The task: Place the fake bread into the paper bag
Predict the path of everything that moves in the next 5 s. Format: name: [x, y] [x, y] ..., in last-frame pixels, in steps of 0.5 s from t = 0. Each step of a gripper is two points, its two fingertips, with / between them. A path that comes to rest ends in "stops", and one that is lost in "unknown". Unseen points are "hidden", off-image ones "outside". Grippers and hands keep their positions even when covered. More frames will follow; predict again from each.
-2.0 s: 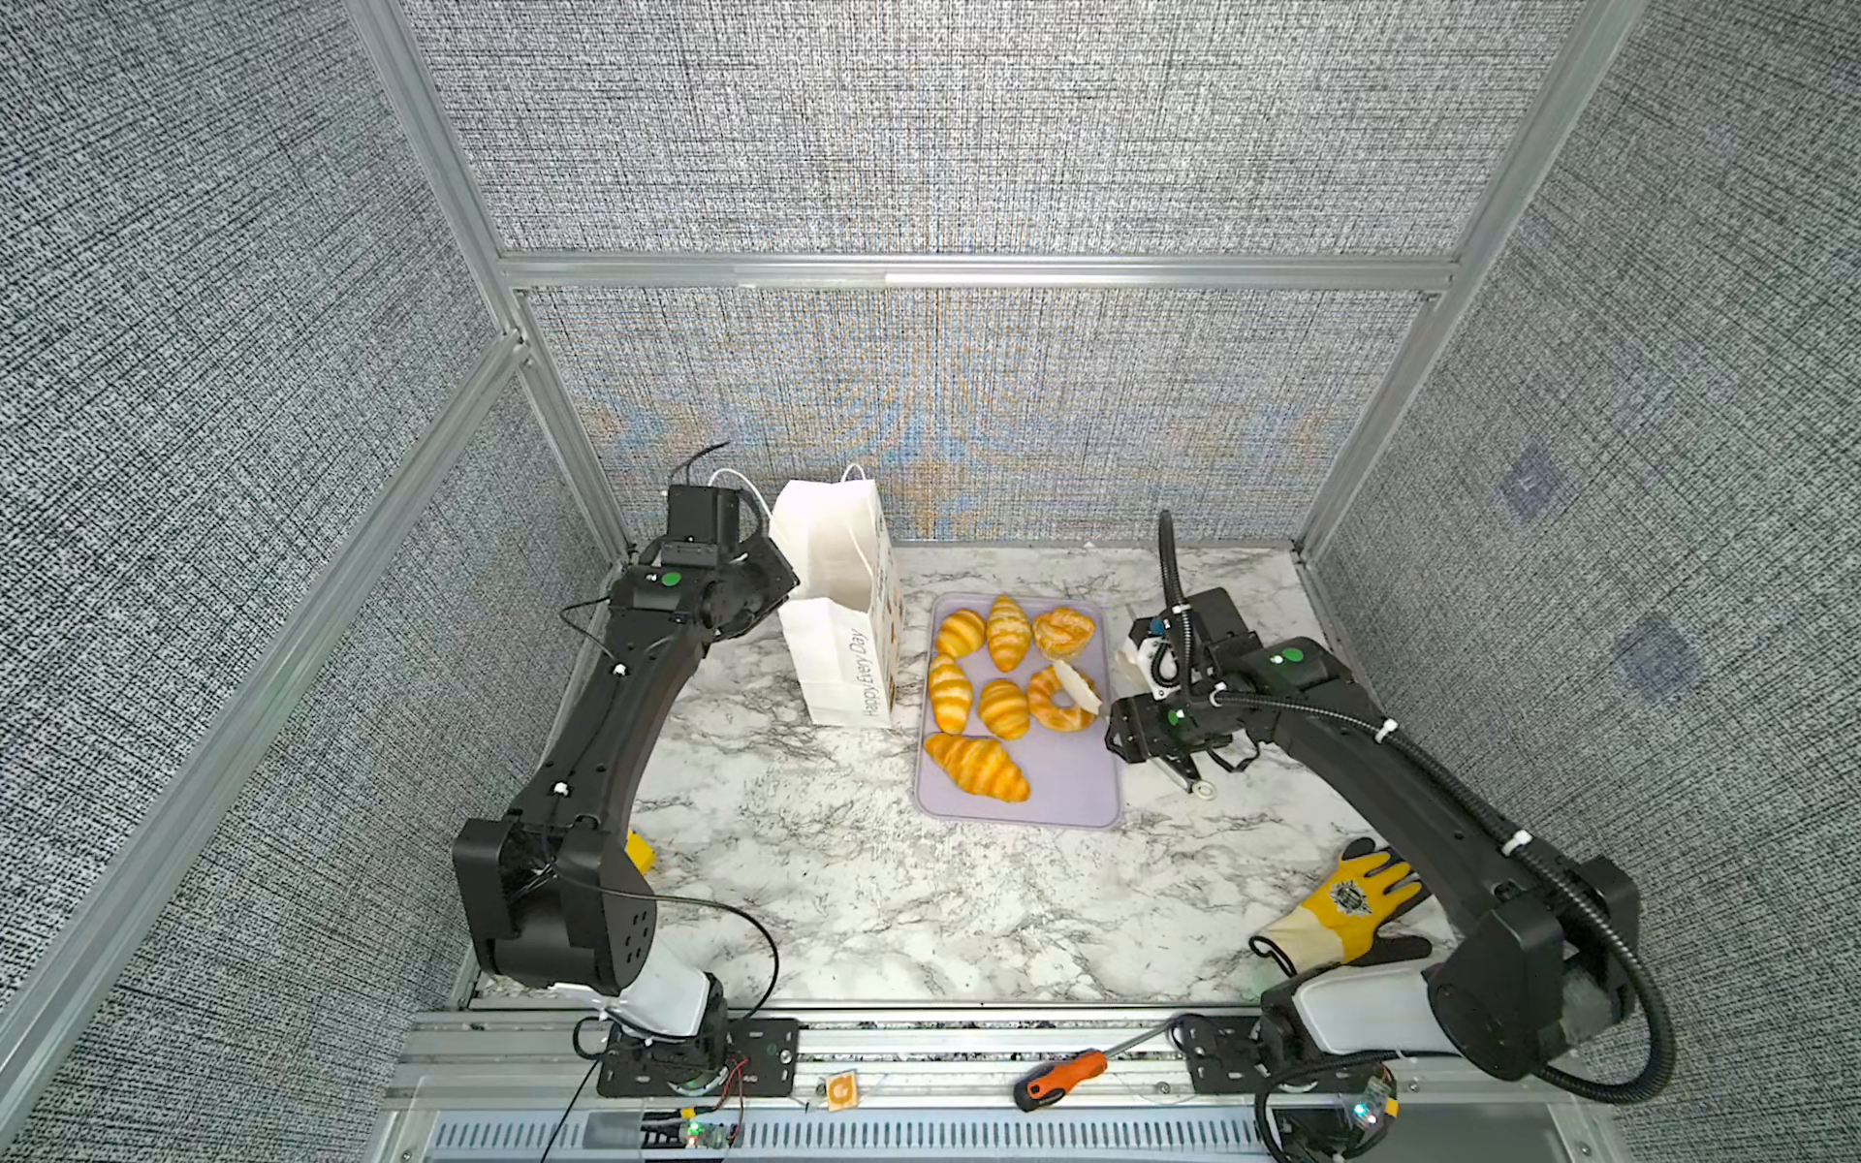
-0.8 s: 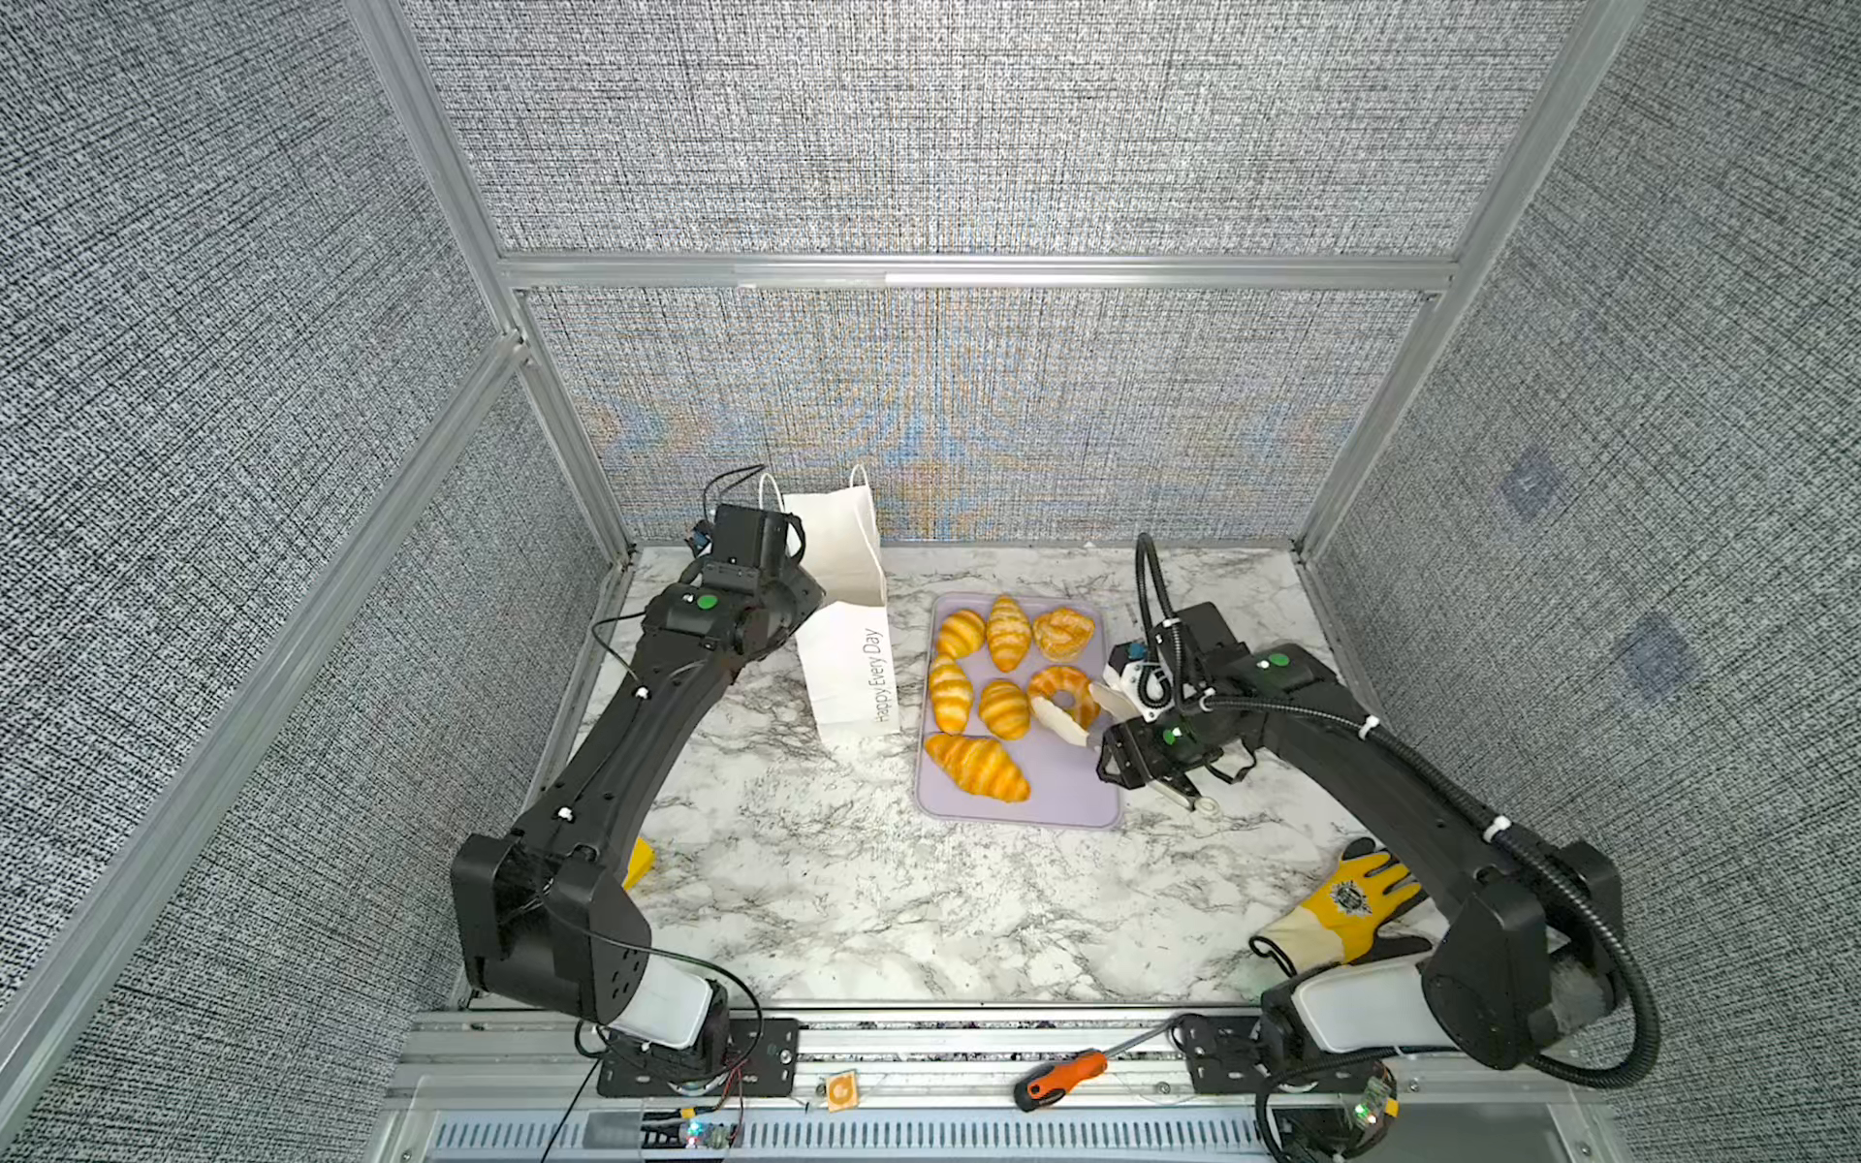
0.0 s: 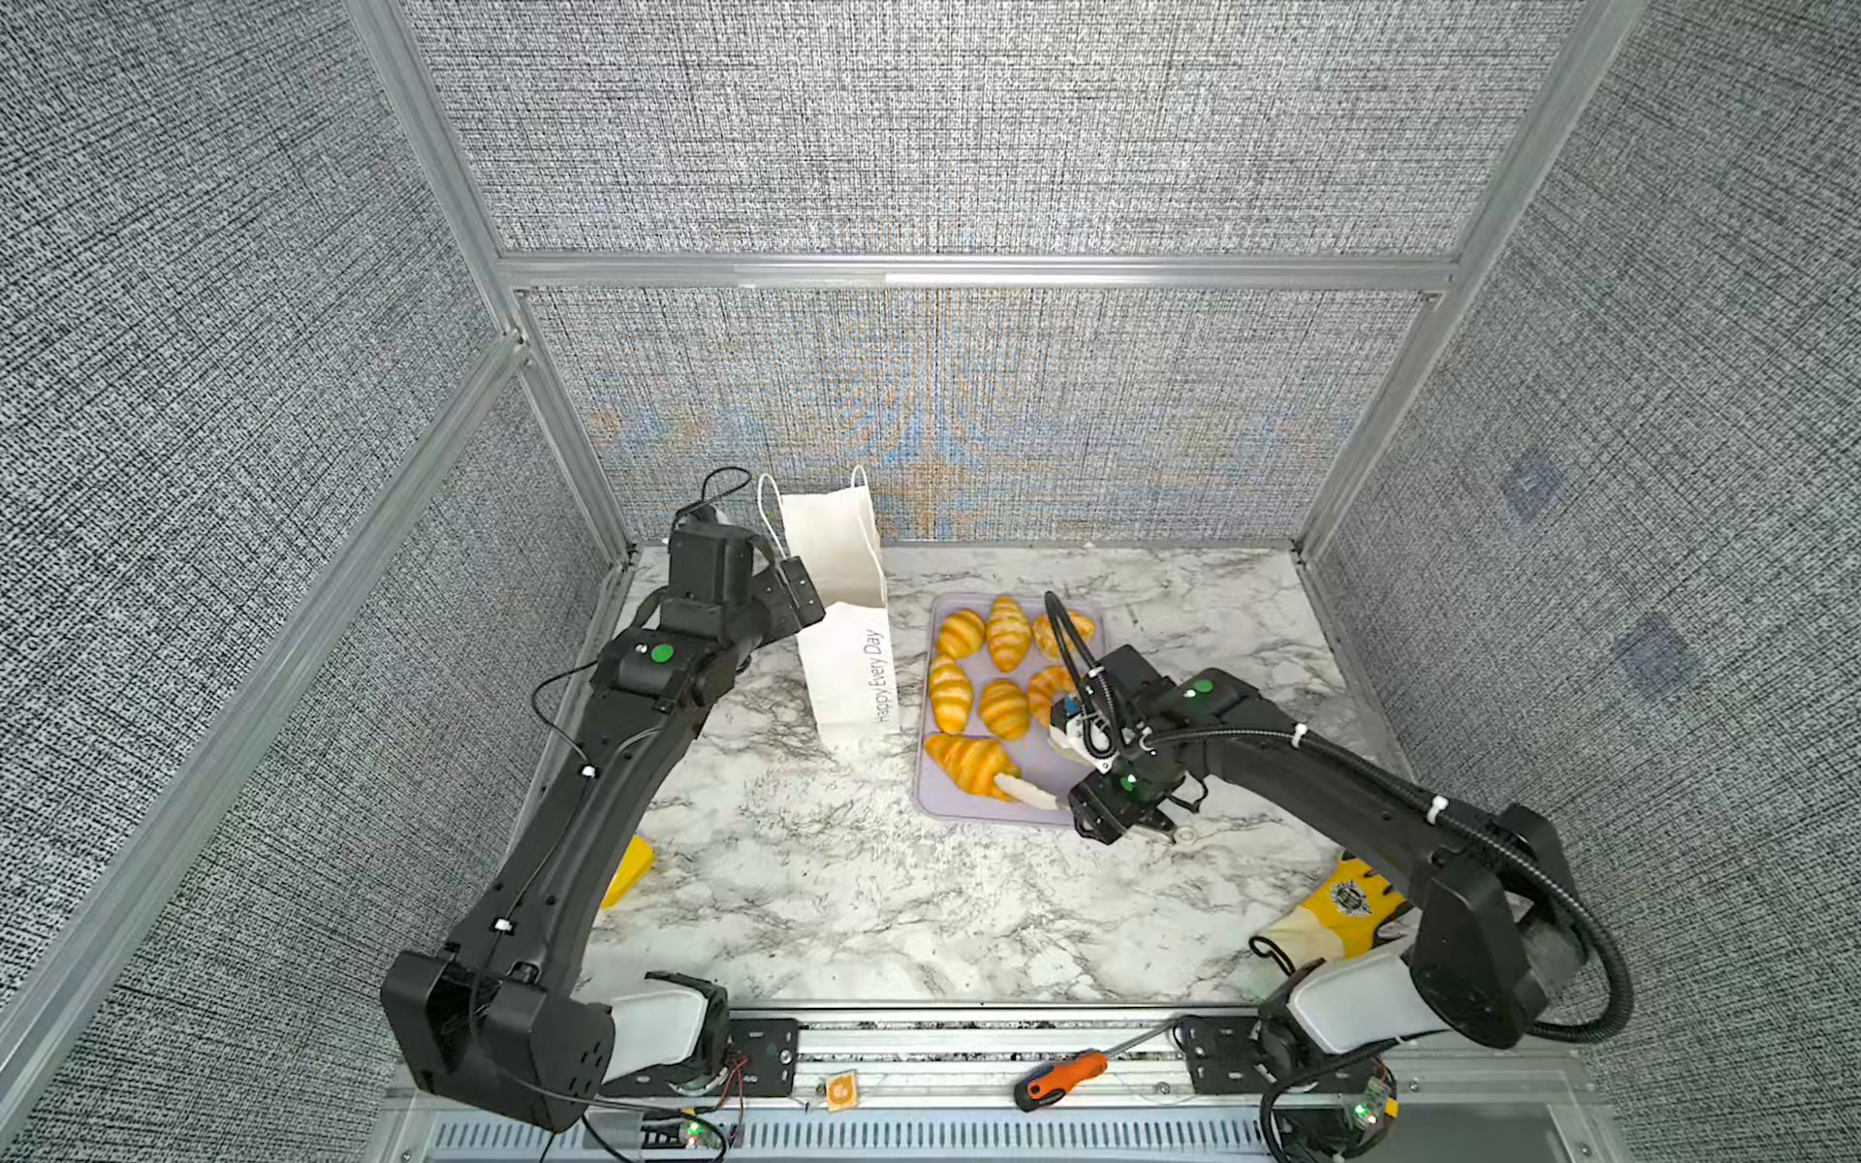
large croissant: [977, 768] [977, 768] [977, 767] [974, 765] [973, 764] [972, 761] [976, 754] [973, 735] [968, 712] [948, 663] [896, 622]
robot's left gripper: [729, 610]/[806, 581] [724, 618]/[808, 614] [726, 621]/[810, 624] [726, 627]/[810, 633] stops
robot's right gripper: [1080, 831]/[1122, 797] [1062, 840]/[1101, 800] [1044, 838]/[1081, 799] [1035, 831]/[1077, 795] [1026, 823]/[1069, 786] [1019, 824]/[1059, 787] [1028, 818]/[1055, 792] [1026, 819]/[1052, 796] [1012, 797]/[1040, 777] [993, 762]/[1020, 743] [942, 727]/[969, 709]

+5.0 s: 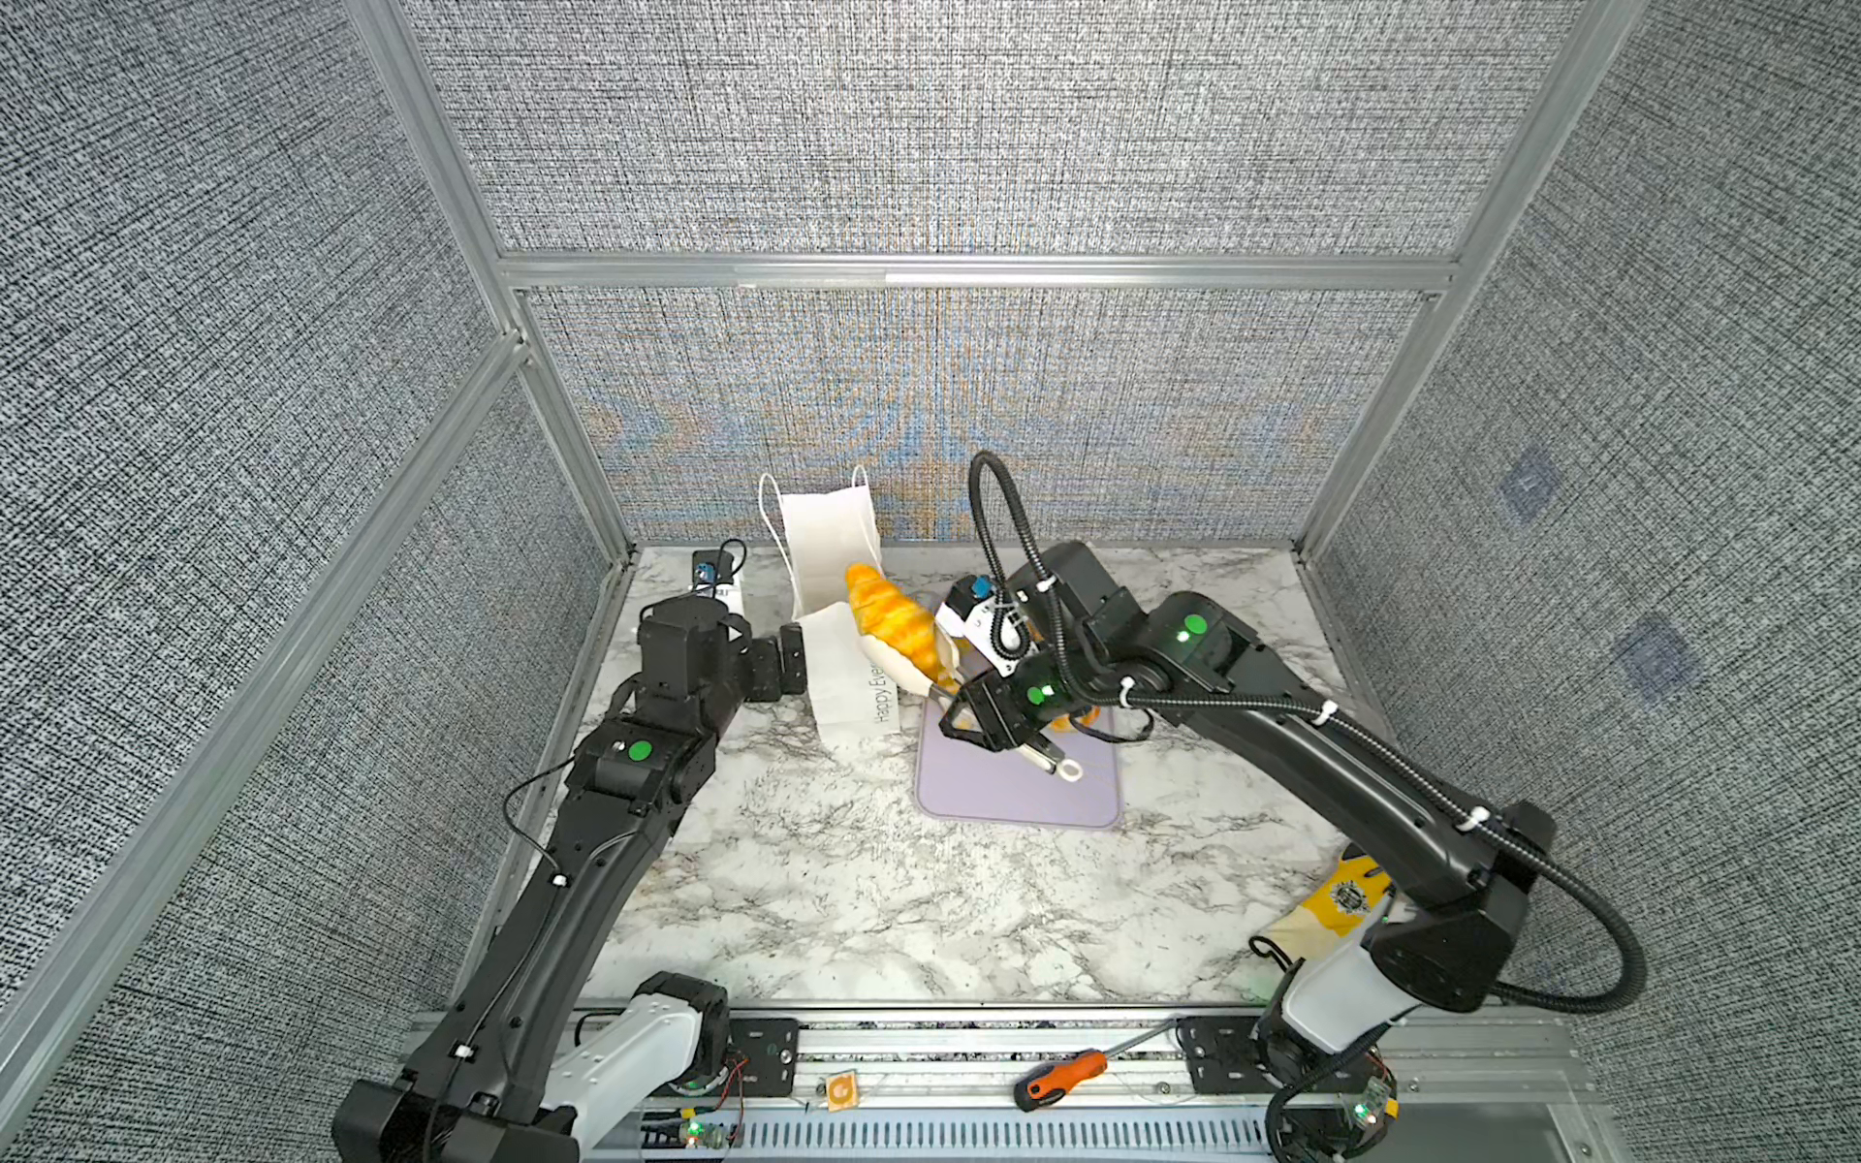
large croissant: [896, 622] [837, 555] [825, 520] [829, 520] hidden hidden hidden hidden hidden hidden hidden
robot's left gripper: [710, 629]/[796, 629] [713, 639]/[799, 644] [728, 654]/[812, 667] [750, 658]/[830, 678] [757, 658]/[835, 683] [757, 654]/[836, 680] [769, 659]/[845, 692] [844, 684]/[909, 731] [885, 703]/[948, 750] [912, 720]/[971, 771] [922, 715]/[979, 767]
robot's right gripper: [942, 727]/[969, 709] [879, 666]/[906, 653] [846, 628]/[875, 621] [846, 619]/[880, 612] [850, 624]/[898, 614] [864, 616]/[917, 604] [897, 649]/[951, 627] [1048, 724]/[1102, 697] [1131, 757]/[1180, 743] [1107, 732]/[1149, 722] [1103, 736]/[1141, 724]

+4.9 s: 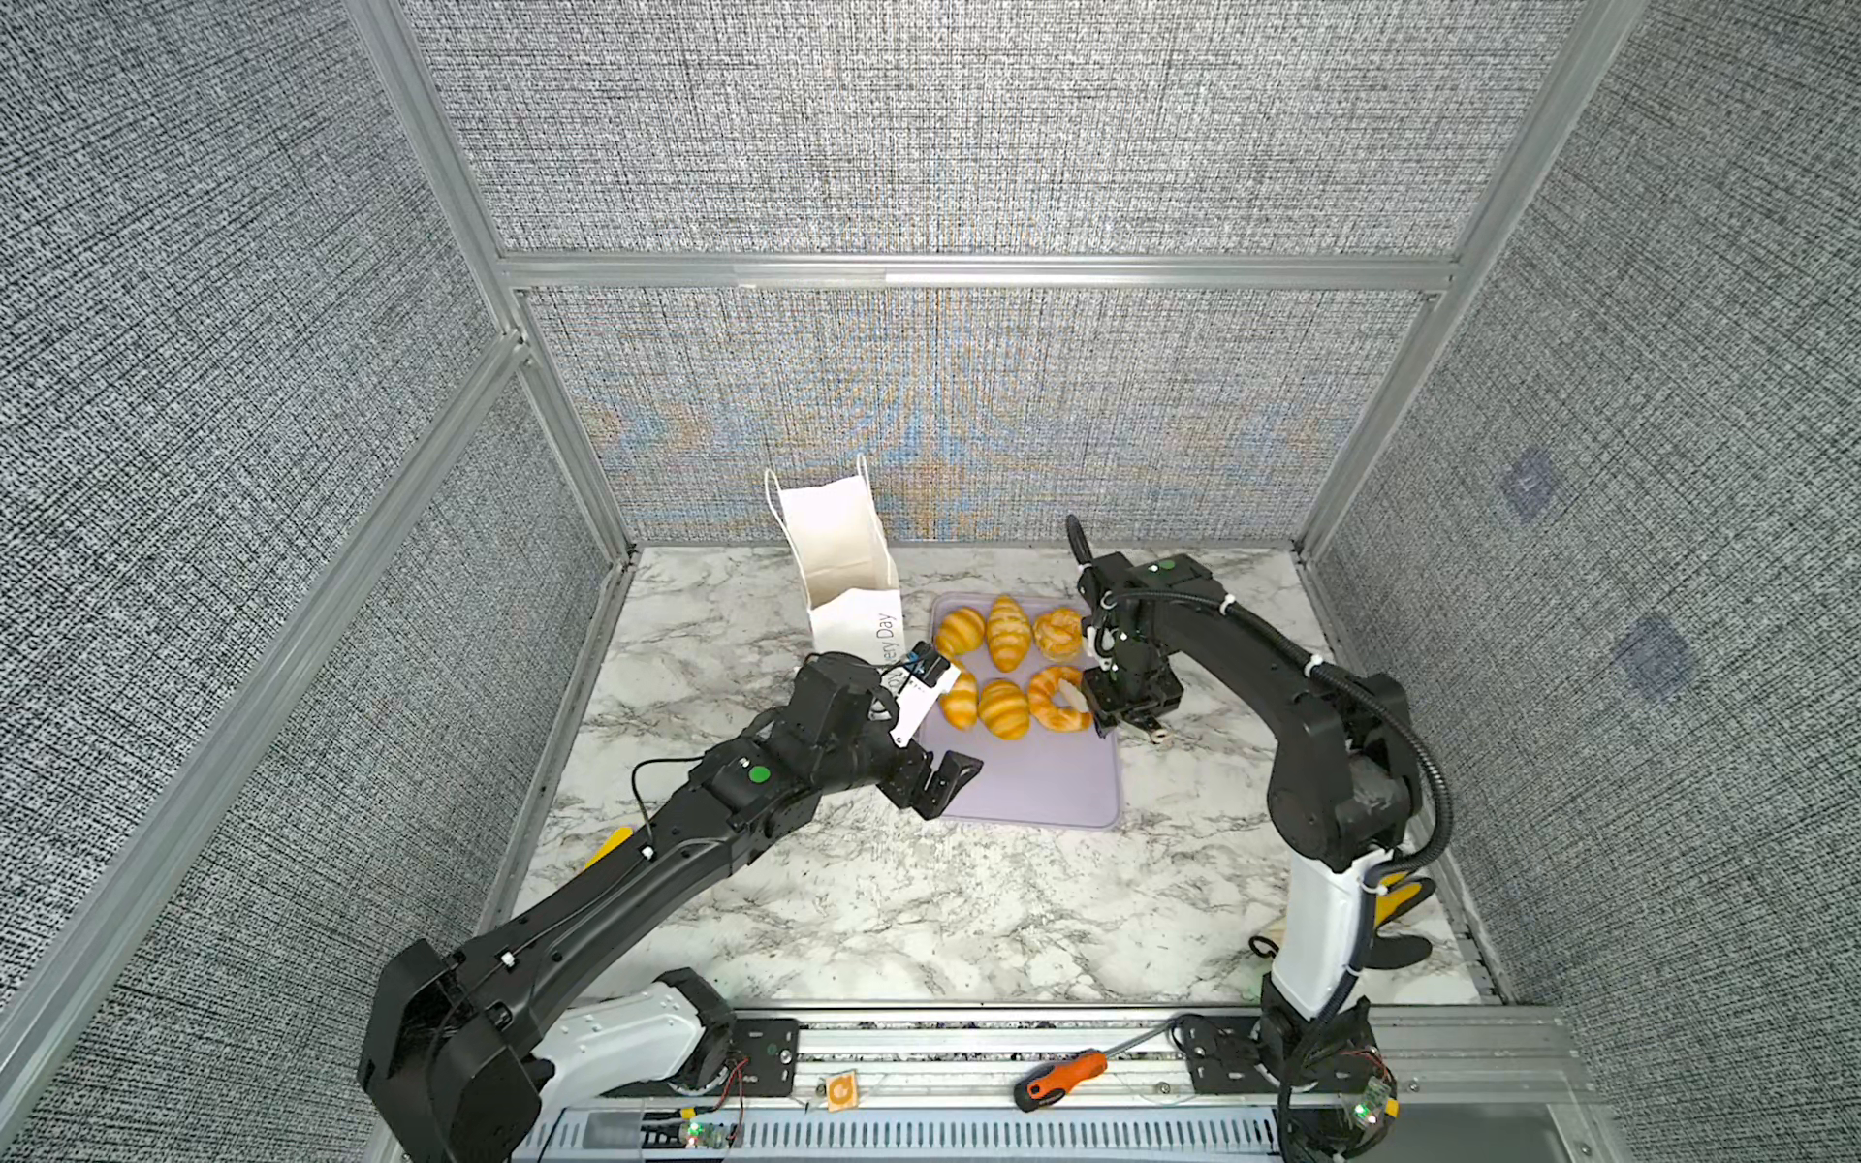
robot's left gripper: [922, 715]/[979, 767] [924, 716]/[980, 769] [924, 716]/[980, 769] [926, 718]/[981, 772] [927, 719]/[981, 774] [927, 719]/[981, 775] [925, 717]/[979, 773] [924, 718]/[978, 773] [921, 714]/[977, 769] [922, 700]/[979, 756] [912, 677]/[974, 732]
robot's right gripper: [1102, 733]/[1140, 722] [1117, 746]/[1146, 735] [1134, 775]/[1166, 762] [1119, 750]/[1157, 735] [1121, 751]/[1160, 731] [1118, 755]/[1155, 731] [1117, 756]/[1153, 730] [1108, 750]/[1146, 726] [1121, 759]/[1142, 746] [1122, 750]/[1136, 743] [1112, 741]/[1126, 735]

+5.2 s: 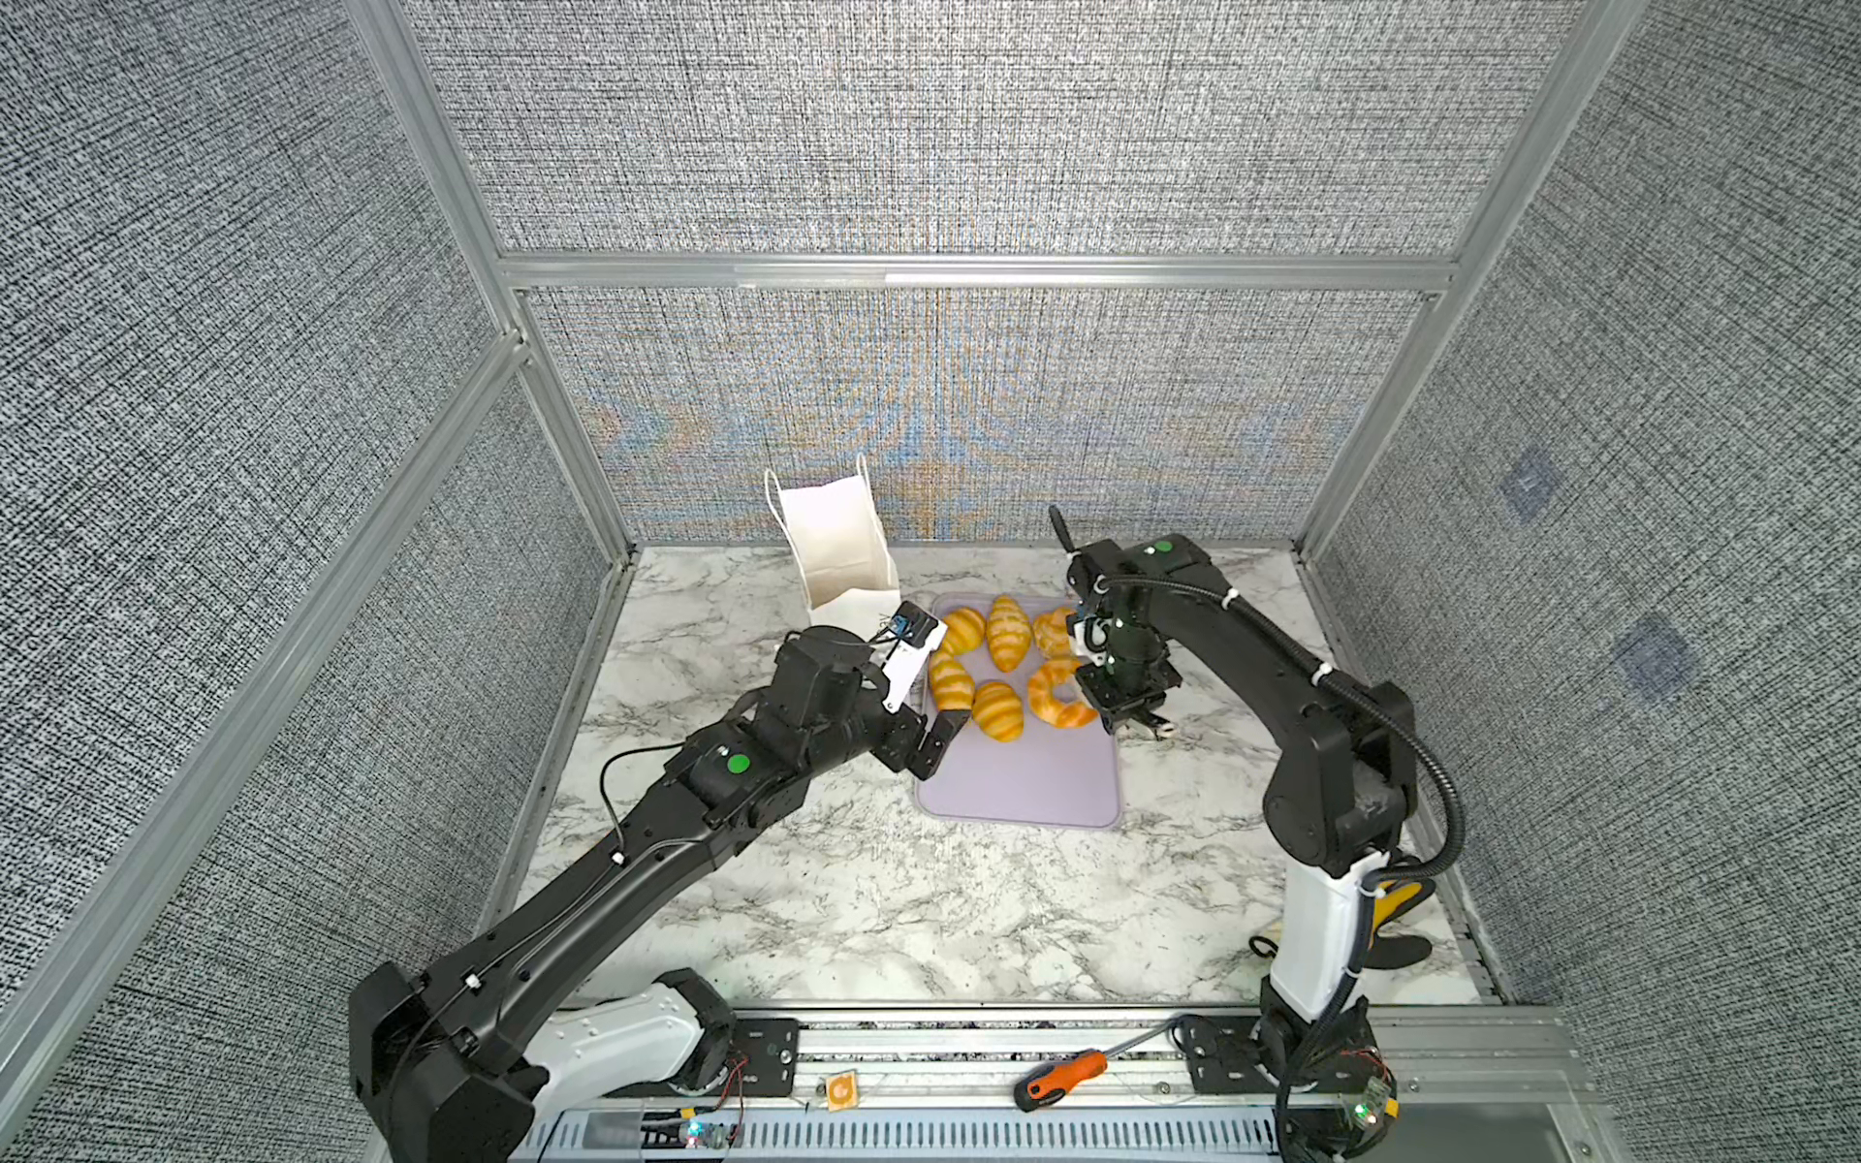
ring-shaped bread: [1064, 692] [1053, 652] [1011, 609] [953, 564] [882, 536] [830, 525] [838, 535] [843, 543] [843, 548] [847, 552] hidden
robot's left gripper: [900, 662]/[967, 715] [869, 619]/[941, 665] [806, 579]/[886, 616] [733, 573]/[818, 594] [680, 591]/[766, 595] [687, 608]/[769, 608] stops
robot's right gripper: [1111, 729]/[1125, 724] [1101, 699]/[1116, 694] [1068, 666]/[1083, 662] [1000, 636]/[1015, 633] [930, 612]/[945, 608] [879, 607]/[894, 603] [888, 605]/[904, 600] [891, 613]/[921, 602] [897, 619]/[936, 604] [912, 625]/[958, 605] [929, 622]/[976, 602]

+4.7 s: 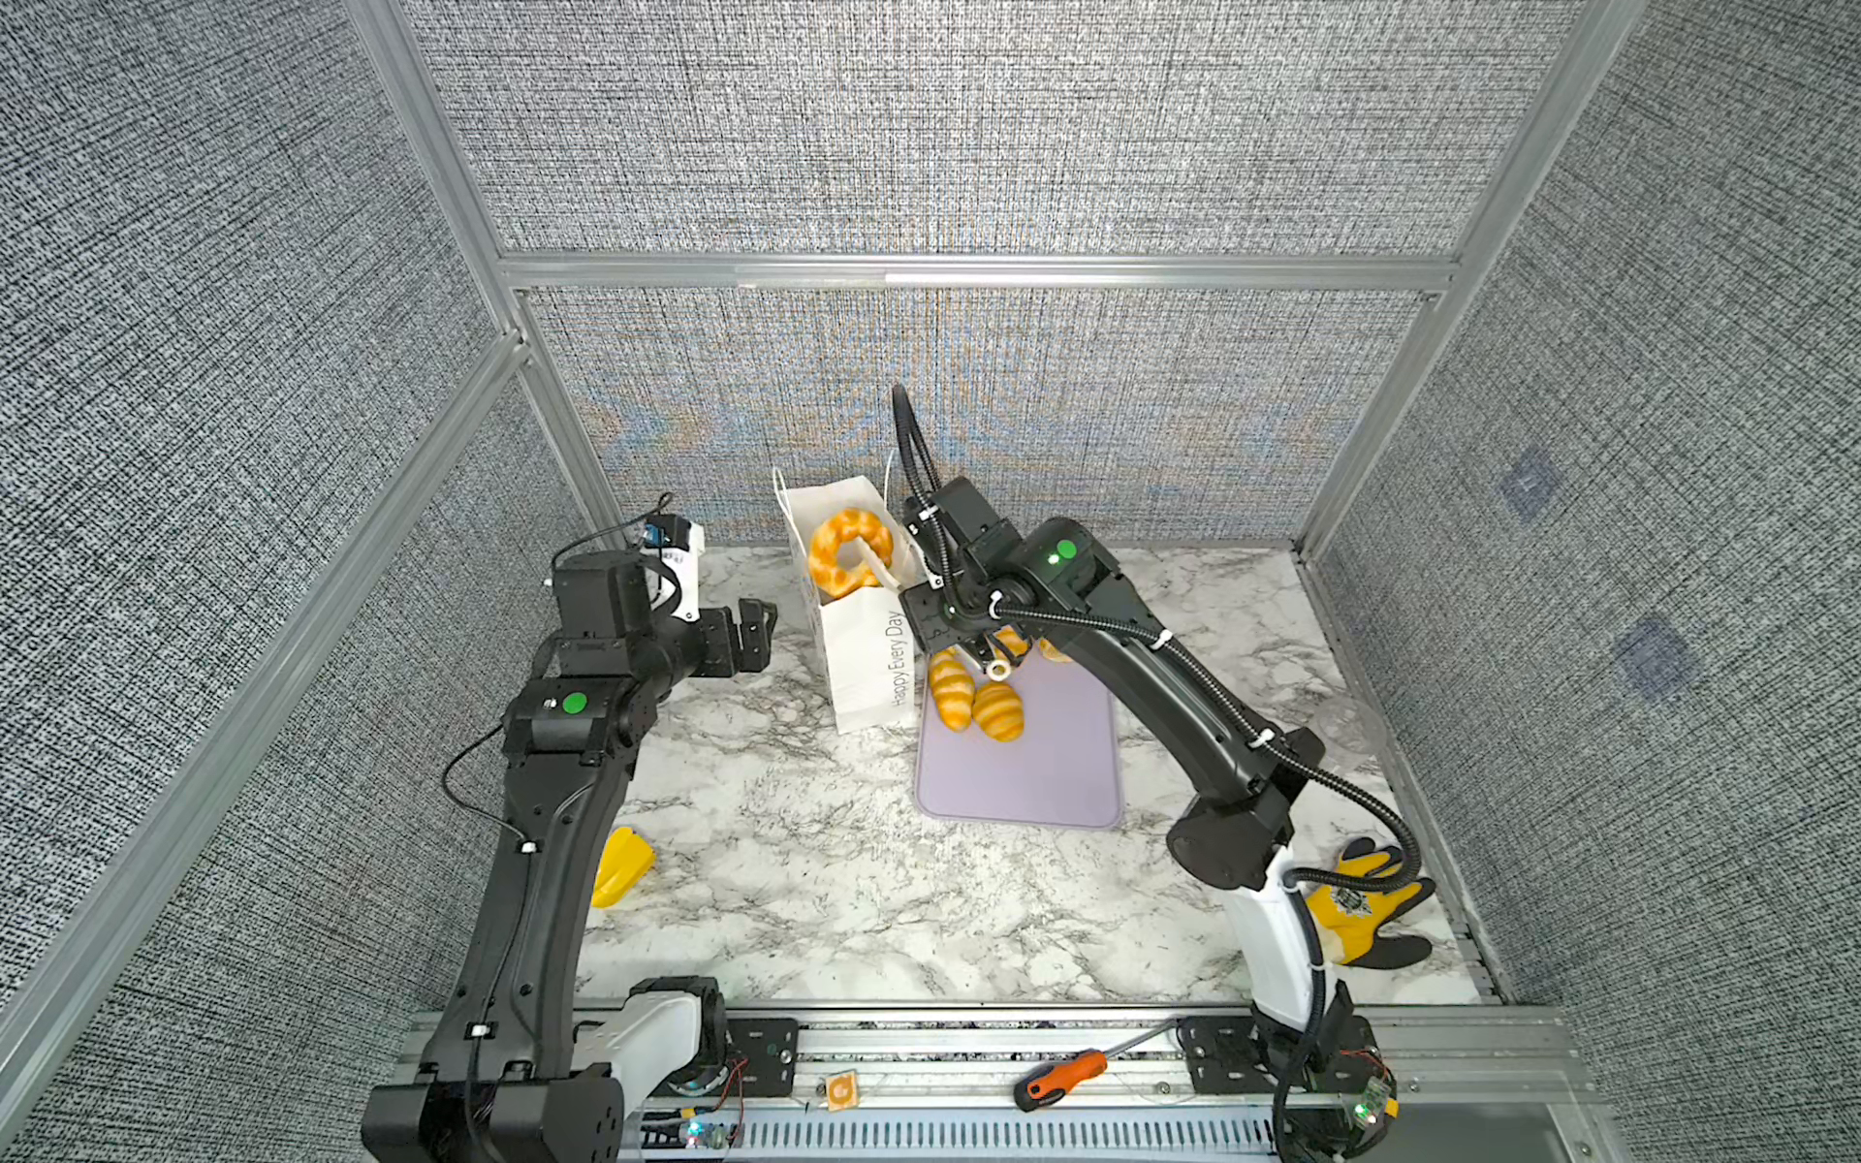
robot's left gripper: [692, 610]/[774, 612] [692, 608]/[774, 608] [704, 614]/[785, 620] [765, 621]/[843, 638] [801, 643]/[876, 665] [829, 701]/[898, 726] [840, 731]/[906, 755] [844, 740]/[909, 763] [857, 748]/[921, 774] stops
robot's right gripper: [915, 619]/[961, 600] [937, 630]/[984, 608] [970, 644]/[1017, 621] [1012, 690]/[1059, 666] [1033, 785]/[1079, 766] [1016, 779]/[1061, 765] [1022, 774]/[1068, 759] [1046, 774]/[1093, 753] [1040, 759]/[1085, 733] stops

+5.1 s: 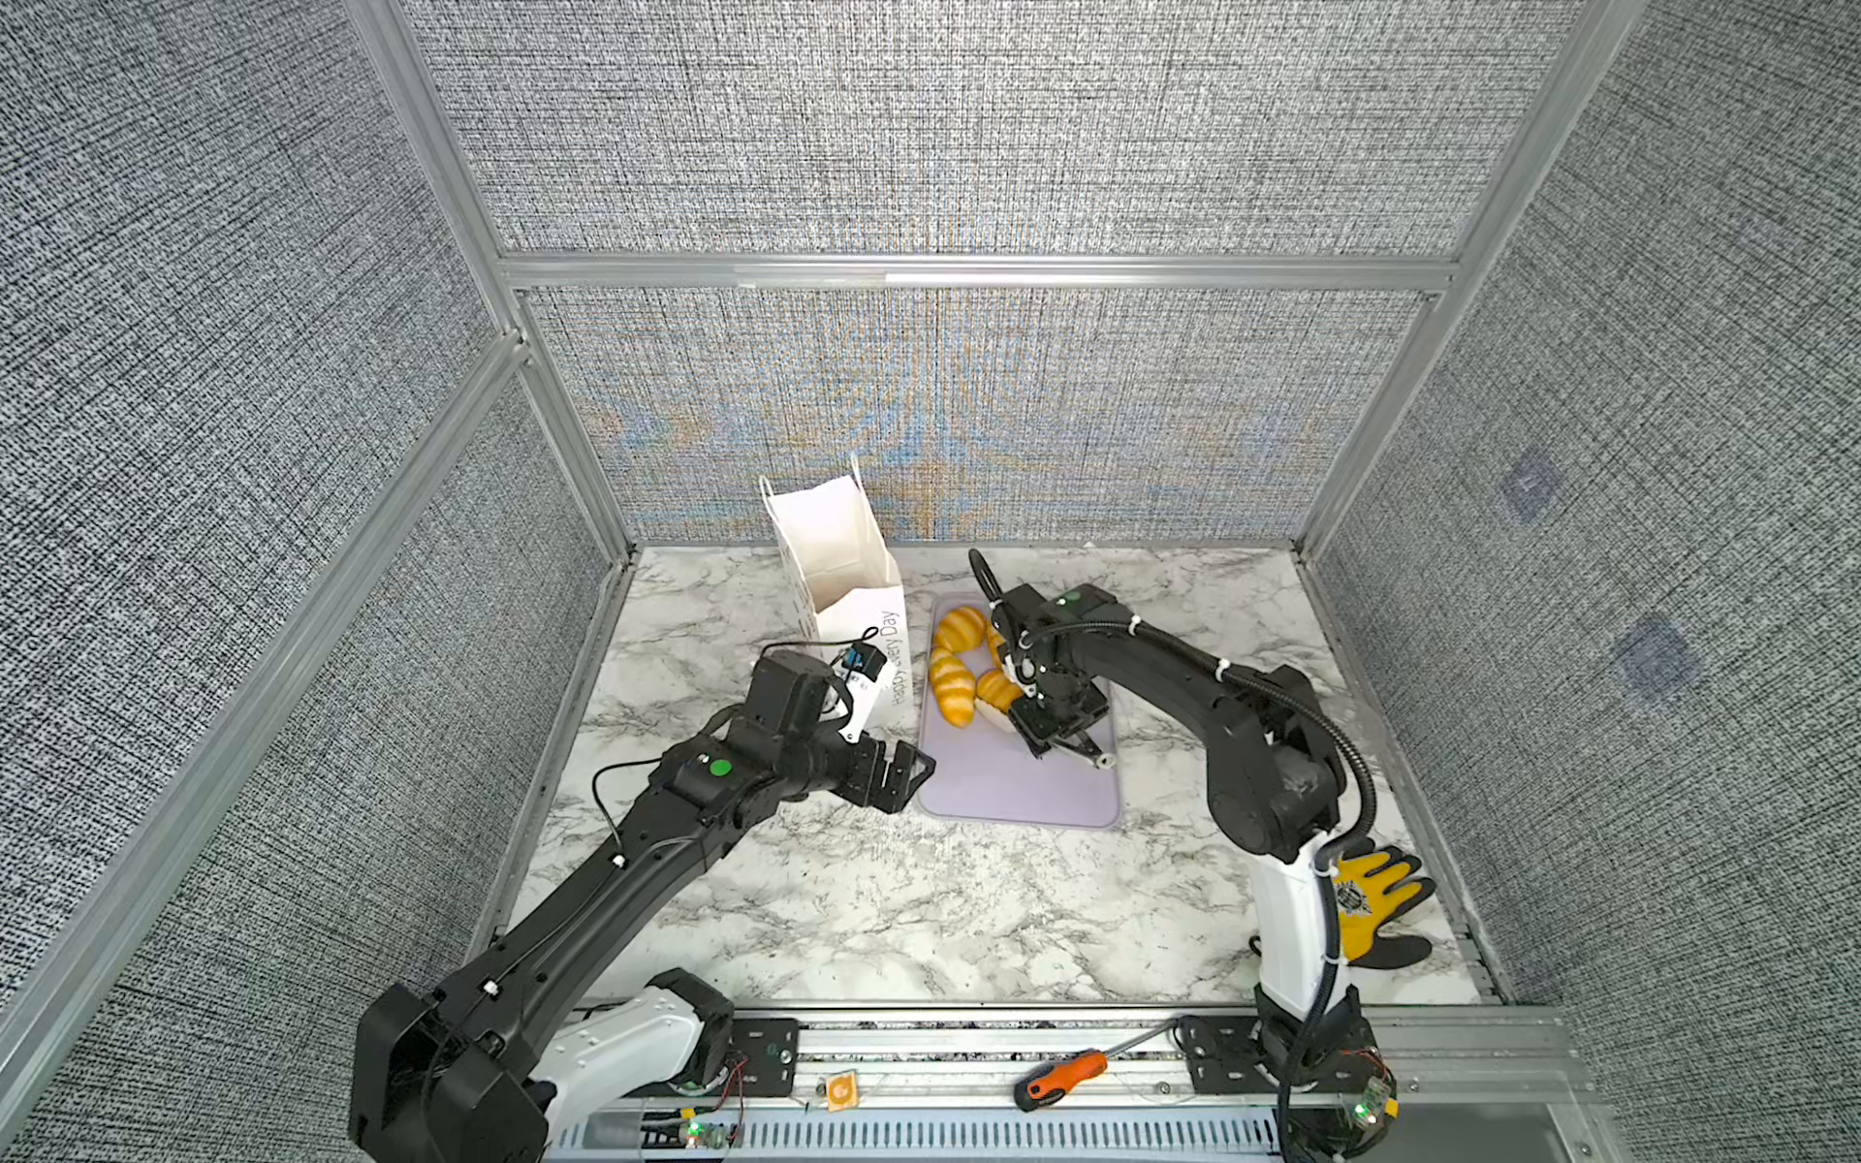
small striped bread roll: [1000, 692] [1017, 701] [1027, 693] [1005, 666] [976, 639] [963, 605] [907, 568] [848, 540] [832, 532] [833, 570] [834, 600]
robot's left gripper: [870, 739]/[933, 768] [867, 734]/[931, 764] [864, 724]/[929, 755] [855, 705]/[923, 739] [782, 658]/[860, 686] [737, 629]/[818, 651] [753, 638]/[829, 659] stops
robot's right gripper: [1037, 753]/[1074, 731] [1055, 764]/[1081, 749] [1054, 752]/[1082, 739] [1031, 736]/[1059, 725] [998, 710]/[1028, 699] [992, 692]/[1023, 682] [935, 651]/[966, 639] [864, 623]/[895, 611] [855, 614]/[894, 602] [863, 619]/[912, 605] [867, 616]/[918, 602]

